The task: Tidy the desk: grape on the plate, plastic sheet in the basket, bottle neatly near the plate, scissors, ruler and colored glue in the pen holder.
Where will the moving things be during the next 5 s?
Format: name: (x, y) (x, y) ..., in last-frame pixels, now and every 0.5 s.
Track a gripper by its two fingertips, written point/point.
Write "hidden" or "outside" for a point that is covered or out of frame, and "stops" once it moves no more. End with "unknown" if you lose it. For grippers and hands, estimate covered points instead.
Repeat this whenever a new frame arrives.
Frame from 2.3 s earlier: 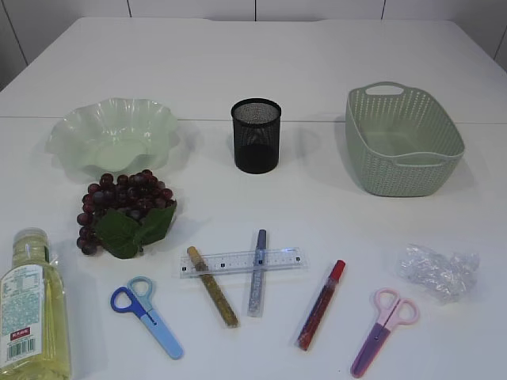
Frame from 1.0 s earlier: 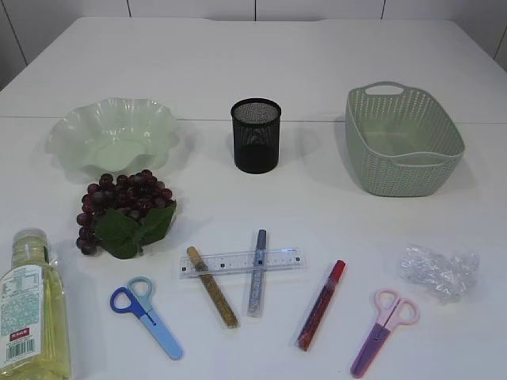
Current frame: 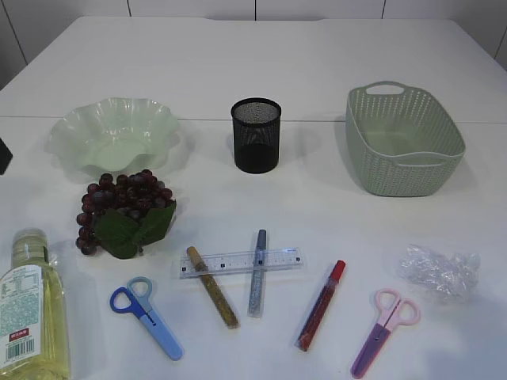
bunch of dark red grapes with leaves: (126, 213) (126, 213) (126, 213) (126, 213) (126, 213) (127, 213) (124, 213) (124, 213) (124, 214) (127, 213) (127, 200)
robot's left gripper: outside (27, 183)/(68, 188) (65, 188)/(101, 193) (79, 203)/(113, 207) (81, 210)/(114, 214) (82, 219)/(114, 223) (87, 227)/(108, 230) (91, 233)/(97, 234) (88, 223)/(93, 224) (85, 207)/(90, 208) (84, 174)/(89, 174)

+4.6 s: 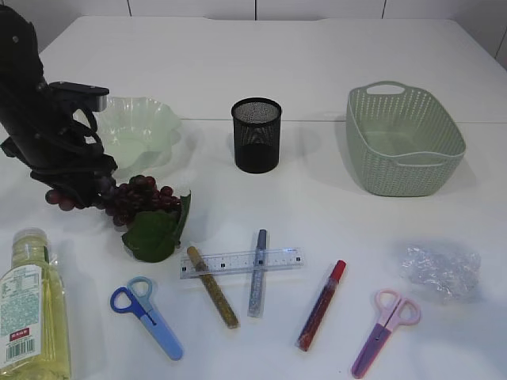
bunch of dark red grapes with leaves: (128, 213) (126, 194) (113, 159) (109, 122) (115, 76) (129, 59) (88, 75) (122, 98) (116, 117) (113, 129) (111, 132)
robot's left gripper: (83, 199)/(88, 200) (85, 163)/(91, 164) (78, 110)/(84, 110) (72, 64)/(78, 64) outside outside (72, 17)/(77, 16) (85, 42)/(91, 42) (89, 70)/(94, 70) (100, 104)/(105, 103) (95, 121)/(115, 121)

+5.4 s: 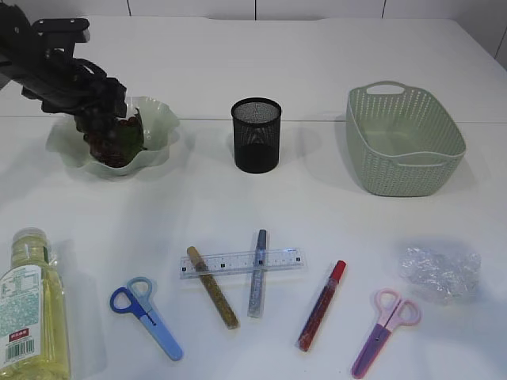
crumpled clear plastic sheet: (440, 272) (440, 272) (440, 272) (440, 272) (441, 272) (442, 276) (457, 271) (458, 180) (449, 91) (424, 89) (413, 102)
robot's left gripper: (88, 109)/(123, 109) (69, 82)/(105, 82) (71, 59)/(108, 55) (69, 50)/(107, 45) (69, 50)/(106, 45) (69, 50)/(106, 45) (69, 50)/(106, 45) (70, 50)/(106, 45) (81, 50)/(117, 44) (76, 37)/(113, 33) outside
robot's right gripper: outside outside (469, 267)/outside (444, 250)/(491, 245) (440, 275)/(483, 266) (438, 280)/(463, 276) (458, 272)/(463, 271) (495, 198)/(500, 197) (441, 76)/(445, 76) (405, 74)/(409, 74) (422, 94)/(428, 94)

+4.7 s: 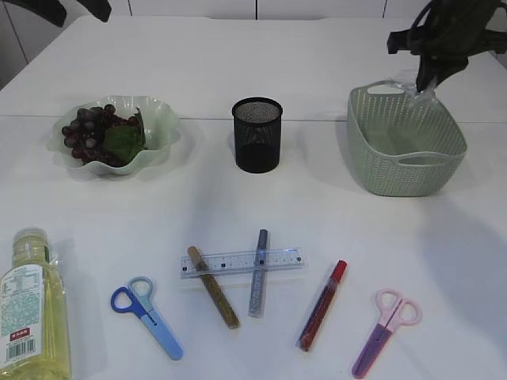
crumpled clear plastic sheet: (415, 88) (412, 110) (408, 133) (406, 146) stops
robot's left gripper: (63, 15)/(100, 9) outside outside outside outside outside/(19, 237) outside/(39, 250) outside/(48, 277) (8, 310)/(63, 292) (17, 316)/(70, 299) (22, 312)/(63, 300)
robot's right gripper: (421, 86)/(424, 86) (409, 95)/(431, 95) (390, 96)/(428, 98) (371, 96)/(404, 102) (380, 101)/(414, 108) (383, 89)/(418, 96) stops

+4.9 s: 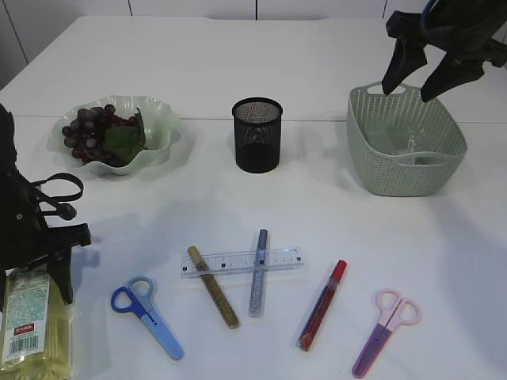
bottle of yellow liquid: (37, 310) (30, 305) (16, 294) hidden hidden (8, 154) (24, 126) (29, 142) (39, 175) (49, 178) (64, 178)
robot's left gripper: (23, 313)/(65, 300) (13, 307)/(53, 302) outside/(30, 295) outside/(19, 216) outside outside/(5, 123) outside/(33, 110) outside/(30, 115) (30, 175)/(61, 172) (44, 172)/(74, 170) (58, 172)/(86, 172)
robot's right gripper: (384, 89)/(418, 96) (384, 89)/(418, 96) (384, 88)/(419, 97) (386, 89)/(422, 98) (388, 89)/(424, 98) (386, 97)/(422, 100) (398, 83)/(437, 77) (424, 129)/(463, 115) (423, 124)/(462, 107) (422, 116)/(461, 99) (421, 107)/(460, 89)

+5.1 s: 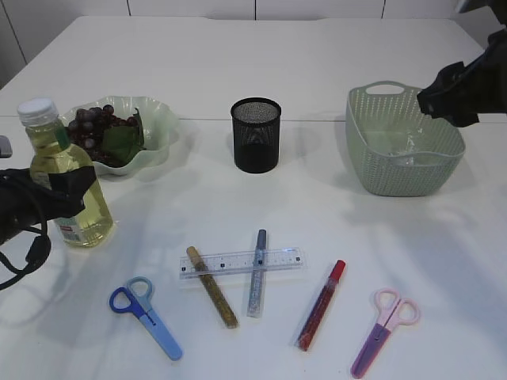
robot's left gripper: (63, 173)/(93, 174) (63, 173)/(100, 178) (58, 160)/(95, 167) (41, 117)/(81, 125) (20, 98)/(61, 101) outside/(11, 77) outside outside stops
robot's right gripper: (420, 104)/(460, 87) (420, 103)/(459, 86) (420, 103)/(459, 86) (420, 103)/(459, 86) (423, 114)/(462, 97) (417, 134)/(457, 123) (427, 187)/(468, 182) (437, 225)/(485, 229) (433, 247)/(486, 264) (409, 287)/(461, 312) (388, 317)/(438, 341)

